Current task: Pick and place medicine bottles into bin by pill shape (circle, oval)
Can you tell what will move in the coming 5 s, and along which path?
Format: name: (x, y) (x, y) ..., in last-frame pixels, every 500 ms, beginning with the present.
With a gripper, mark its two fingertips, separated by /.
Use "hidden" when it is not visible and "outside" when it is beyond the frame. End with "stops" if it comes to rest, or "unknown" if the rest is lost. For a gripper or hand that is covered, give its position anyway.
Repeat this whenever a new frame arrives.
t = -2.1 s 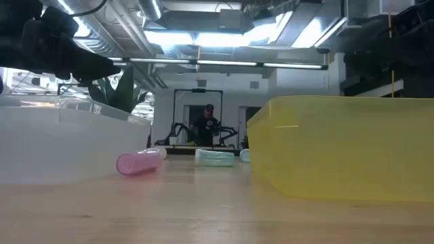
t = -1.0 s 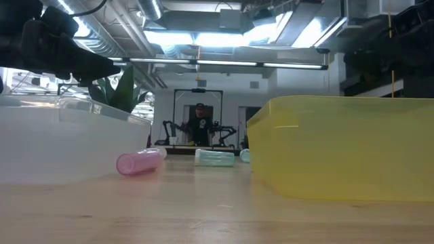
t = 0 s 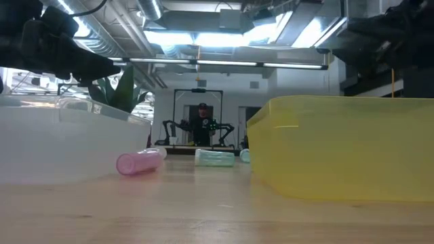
orange pill bottle: hidden hidden hidden hidden hidden hidden hidden hidden (287, 94) (294, 59) (301, 49)
robot's right gripper: (326, 14)/(315, 36) (295, 1)/(287, 21) (280, 29)/(282, 46) (310, 60)/(325, 70) (301, 90)/(319, 95) (293, 120)/(308, 121) (294, 139)/(306, 138) (296, 140)/(305, 139) (274, 96)/(281, 99) (276, 41)/(276, 55) (285, 31)/(280, 51)

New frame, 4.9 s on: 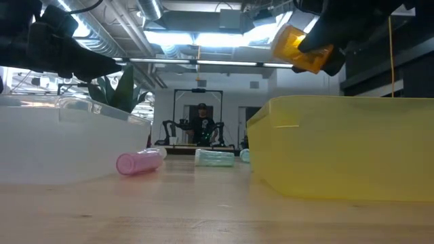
robot's left gripper: (118, 68)/(114, 63) (118, 68)/(114, 63) (118, 68)/(114, 63) (118, 68)/(114, 63) (118, 68)/(114, 63) (118, 68)/(114, 63) (118, 68)/(114, 63) (118, 68)/(114, 63) (118, 69)/(114, 64) (118, 70)/(114, 65) (119, 91)/(116, 87)
robot's right gripper: (286, 32)/(282, 51) (283, 30)/(279, 49) (282, 29)/(279, 50) (280, 27)/(281, 53) (280, 27)/(281, 53) (280, 27)/(281, 53) (280, 28)/(281, 53) (261, 47)/(268, 54) (272, 54)/(285, 52) (323, 104)/(340, 101) (334, 107)/(352, 103)

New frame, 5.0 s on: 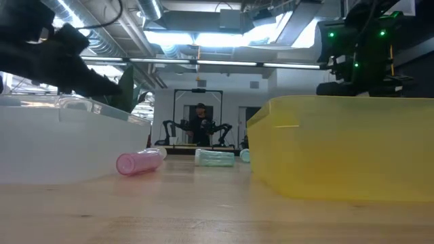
robot's left gripper: (119, 91)/(116, 87) (116, 109)/(117, 107) stops
robot's right gripper: (334, 107)/(352, 103) (346, 110)/(365, 106) (352, 112)/(373, 107) (362, 129)/(384, 123) (362, 136)/(384, 132) (362, 136)/(384, 132) (357, 136)/(375, 133) (296, 112)/(309, 115) (273, 62)/(279, 77) (295, 27)/(293, 50) (290, 13)/(288, 42)

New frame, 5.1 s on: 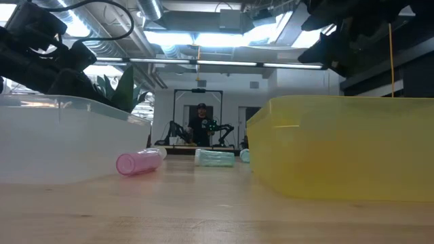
orange pill bottle: hidden hidden hidden hidden hidden hidden hidden (311, 100) (306, 58) (305, 44) (327, 165)
robot's right gripper: (290, 13)/(288, 42) (278, 30)/(281, 52) (302, 85)/(318, 95) (351, 107)/(376, 109) (372, 119)/(401, 118) (383, 134)/(414, 129) (368, 133)/(388, 130) (304, 94)/(319, 97) (276, 25)/(277, 48) (288, 14)/(291, 43) (285, 8)/(289, 44)

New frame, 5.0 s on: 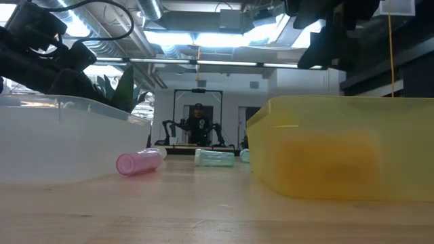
robot's right gripper: (285, 8)/(289, 44) (258, 43)/(269, 62) (252, 83)/(269, 90) (284, 122)/(305, 123) (289, 120)/(308, 118) (313, 117)/(336, 113) (323, 126)/(346, 122) (328, 143)/(352, 140) (322, 142)/(343, 139) (307, 126)/(324, 124) (255, 83)/(266, 88)

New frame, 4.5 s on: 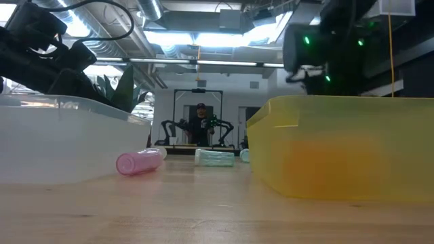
orange pill bottle: (332, 168) (332, 168) (332, 168) (332, 168) (336, 168) (350, 167) stops
orange pill bottle: hidden hidden hidden (304, 62) (295, 116) (290, 132) stops
small teal pill bottle: (247, 156) (247, 156) (247, 156) (247, 156) (247, 156) (247, 156) (247, 156) (247, 156) (248, 156) (238, 141) (218, 116)
robot's right gripper: (307, 126)/(324, 124) (255, 83)/(266, 88) (265, 44)/(271, 63) (278, 31)/(285, 54) (272, 30)/(284, 60) (255, 47)/(267, 67) (236, 69)/(252, 76) (230, 102)/(248, 106) (236, 137)/(254, 140) (243, 141)/(255, 141) (239, 138)/(245, 139)

